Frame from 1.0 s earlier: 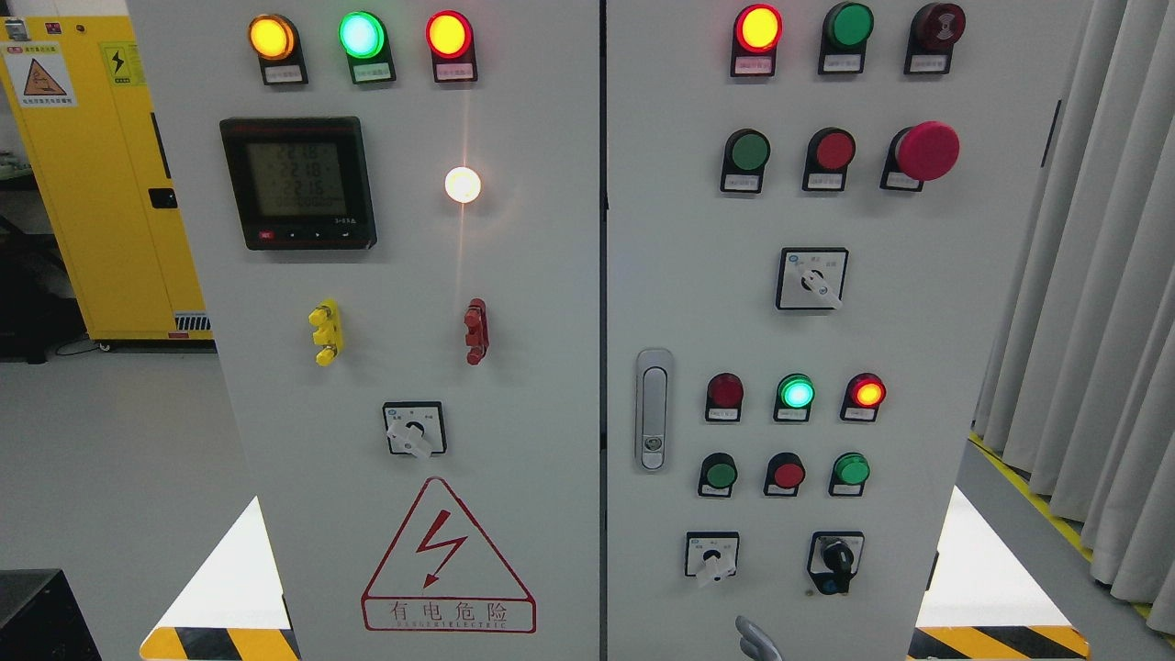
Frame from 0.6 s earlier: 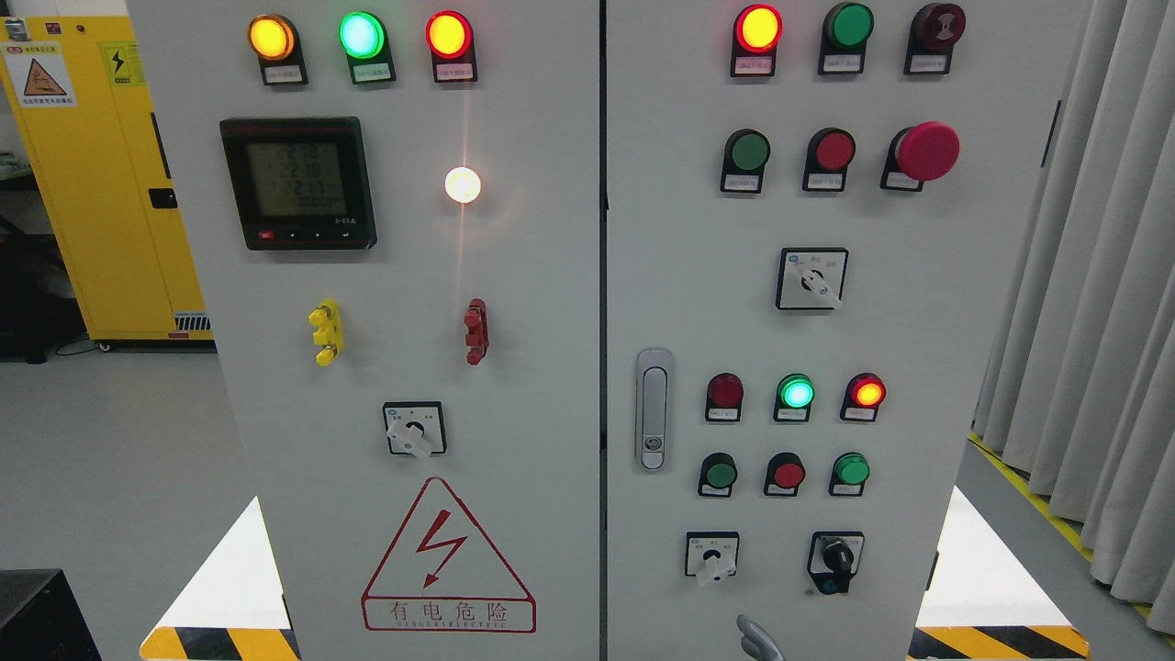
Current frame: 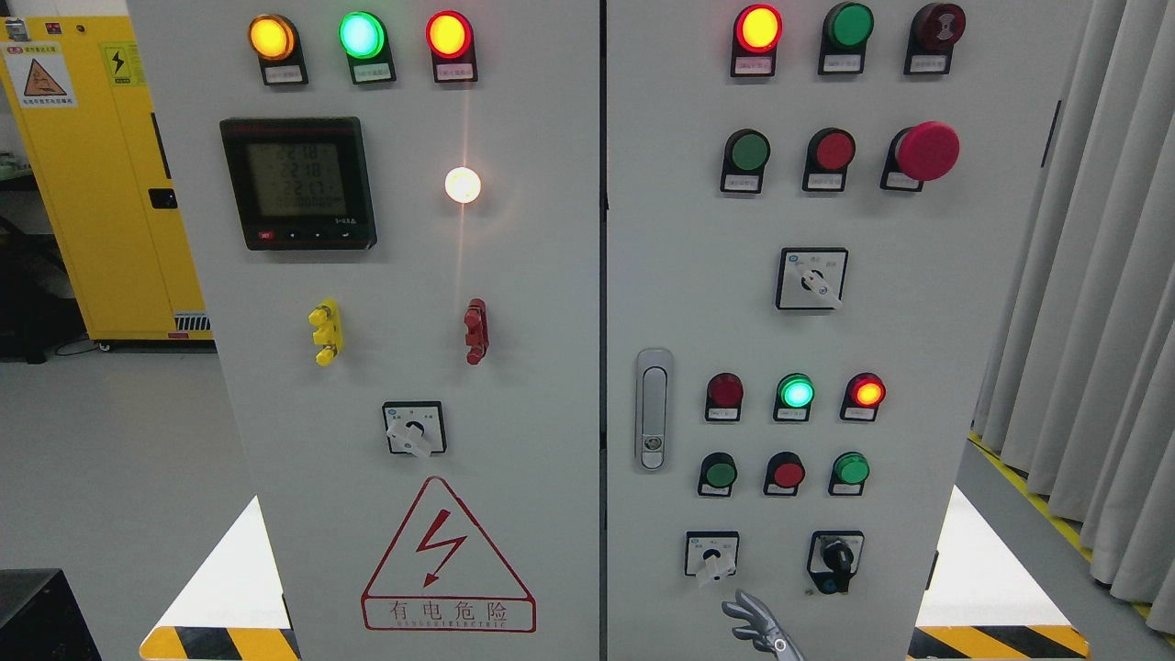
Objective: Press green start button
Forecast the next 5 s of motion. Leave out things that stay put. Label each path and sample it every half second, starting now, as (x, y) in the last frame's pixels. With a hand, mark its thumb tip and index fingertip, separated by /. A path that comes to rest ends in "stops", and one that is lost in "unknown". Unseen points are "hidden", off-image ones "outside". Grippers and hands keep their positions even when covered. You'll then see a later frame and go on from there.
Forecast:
robot hand: (718, 659)/(740, 593) (718, 633)/(731, 531) (727, 586)/(732, 488) (730, 573)/(732, 482) (730, 567)/(728, 478) (719, 567)/(717, 479) (716, 564)/(712, 477) (718, 561)/(715, 476) (730, 563)/(728, 481) (729, 569)/(723, 483) (720, 588)/(742, 490)

